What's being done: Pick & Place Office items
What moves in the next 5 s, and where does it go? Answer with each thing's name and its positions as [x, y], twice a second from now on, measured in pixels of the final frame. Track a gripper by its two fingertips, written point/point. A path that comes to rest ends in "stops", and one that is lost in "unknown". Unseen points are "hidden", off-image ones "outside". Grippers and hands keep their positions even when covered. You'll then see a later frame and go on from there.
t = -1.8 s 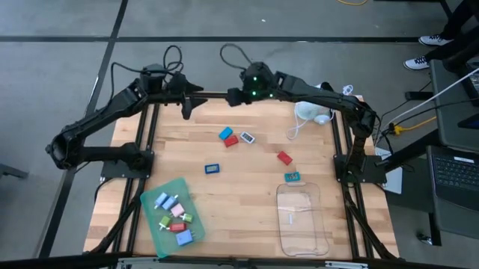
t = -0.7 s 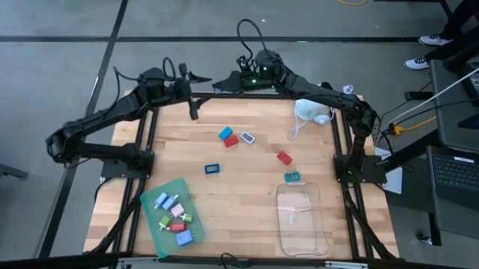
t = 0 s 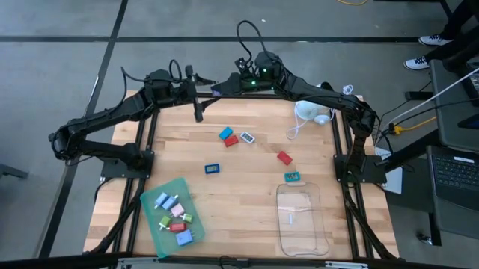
purple USB wall charger: [216, 92] [216, 91] [214, 91] [203, 106] [185, 142] [179, 174] hidden hidden [183, 194] stops
robot's left gripper: [218, 82]/[221, 97] [219, 84]/[221, 93] [218, 84]/[220, 93] [210, 93]/[212, 101] [179, 143]/[177, 150] [180, 175]/[180, 182] [178, 185]/[179, 191] [181, 186]/[184, 197] [180, 181]/[185, 192] [180, 121]/[185, 129] [175, 117]/[180, 125]
robot's right gripper: [211, 88]/[213, 89] [211, 88]/[213, 89] [212, 87]/[216, 89] [221, 77]/[226, 79] [224, 84]/[227, 85] [226, 91]/[227, 90] [227, 94]/[227, 93] [225, 98]/[225, 97] [225, 103]/[225, 101] [245, 123]/[253, 115] [242, 134]/[250, 126]

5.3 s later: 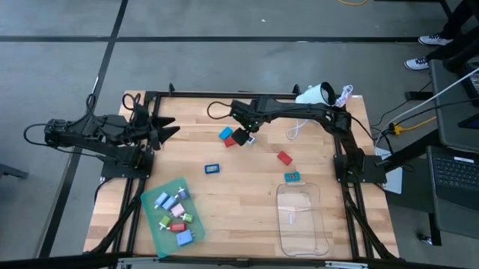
white rectangular eraser: [247, 137] [247, 137] [247, 137] [247, 138] hidden [240, 147] [243, 157] [258, 179] [282, 205] [295, 215] [304, 205]
robot's left gripper: [176, 119]/[181, 128] [176, 120]/[181, 127] [176, 120]/[181, 127] [177, 121]/[181, 128] [176, 121]/[181, 129] [176, 119]/[181, 128] [176, 120]/[181, 128] [178, 126]/[181, 136] [179, 130]/[181, 140] [180, 130]/[181, 141] [183, 134]/[187, 144]
robot's right gripper: [242, 136]/[250, 128] [242, 141]/[249, 133] [243, 142]/[250, 134] [244, 143]/[251, 136] [245, 143]/[249, 139] [240, 147]/[243, 145] [243, 165]/[245, 162] [254, 181]/[258, 177] [279, 207]/[284, 203] [290, 210]/[297, 209] [295, 194]/[310, 195]

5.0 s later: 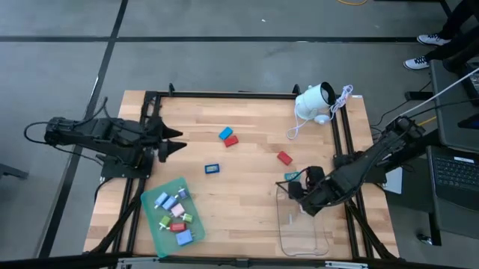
dark blue rectangular eraser: [212, 169] [212, 169] [212, 169] [212, 169] [215, 168] [235, 196] [257, 236] stops
robot's left gripper: [183, 134]/[187, 144] [197, 152]/[201, 165] [207, 164]/[208, 177] [209, 159]/[212, 172] [210, 162]/[212, 173] [235, 167]/[236, 168] [244, 154]/[244, 158] [244, 194]/[239, 206] [259, 216]/[250, 227] [260, 225]/[252, 236] [259, 224]/[252, 235]
robot's right gripper: [295, 194]/[310, 195] [293, 147]/[301, 149] [299, 135]/[307, 134] [297, 138]/[305, 137] [296, 137]/[304, 135] [309, 125]/[314, 119] [319, 120]/[323, 113] [317, 126]/[319, 118] [313, 131]/[315, 123] [308, 136]/[311, 128] [302, 141]/[305, 132]

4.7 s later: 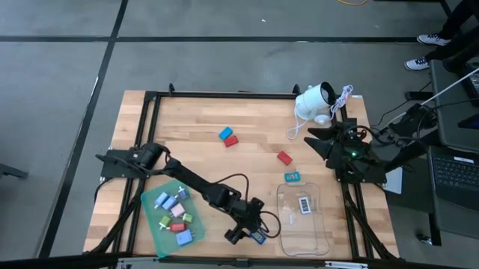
dark blue rectangular eraser: [257, 236] [256, 237] [255, 237] [255, 237] [256, 234] [263, 228] [274, 220] [287, 206] [291, 198] [285, 206] [285, 210]
robot's left gripper: [260, 225]/[252, 236] [259, 225]/[251, 236] [259, 229]/[252, 240] [258, 229]/[251, 241] [256, 228]/[252, 237] [260, 229]/[258, 235] [266, 231]/[262, 237] [288, 204]/[285, 211] [292, 194]/[290, 200] [298, 185]/[296, 196] [314, 139]/[312, 151]
robot's right gripper: [305, 139]/[308, 130] [301, 142]/[305, 133] [301, 142]/[305, 133] [301, 142]/[305, 133] [301, 142]/[305, 133] [301, 142]/[305, 133] [301, 144]/[304, 134] [301, 145]/[304, 135] [301, 145]/[304, 135] [301, 145]/[304, 135] [322, 117]/[321, 105]

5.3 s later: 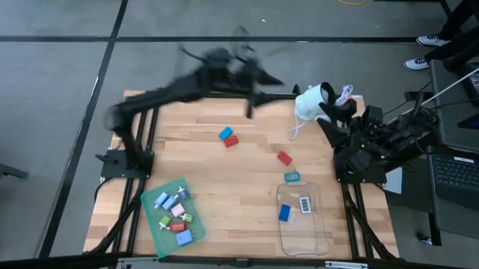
robot's left gripper: [286, 87]/[285, 100] [187, 62]/[193, 74] [191, 99]/[196, 107] [196, 107]/[200, 114] [196, 107]/[200, 113] [196, 105]/[199, 110] [196, 105]/[199, 111] [197, 105]/[200, 112] [202, 109]/[205, 115] stops
robot's right gripper: [319, 118]/[320, 103] [269, 108]/[279, 97] [267, 125]/[278, 115] [274, 148]/[283, 140] [279, 158]/[288, 151] [271, 153]/[279, 146] [273, 160]/[281, 152] [279, 168]/[287, 161] [280, 165]/[290, 158] [285, 163]/[292, 157] [285, 159]/[290, 155]

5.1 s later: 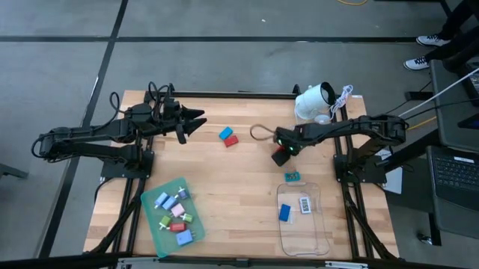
red rectangular eraser: [281, 152] [249, 143] hidden hidden hidden [293, 231] stops
robot's right gripper: [281, 156]/[286, 153] [248, 149]/[251, 145] [269, 182]/[273, 177] [291, 218]/[298, 215] [295, 225]/[304, 221] [281, 207]/[291, 205] [279, 129]/[284, 130] [256, 125]/[261, 120] [300, 154]/[306, 148] [307, 165]/[307, 165] [304, 173]/[304, 173]

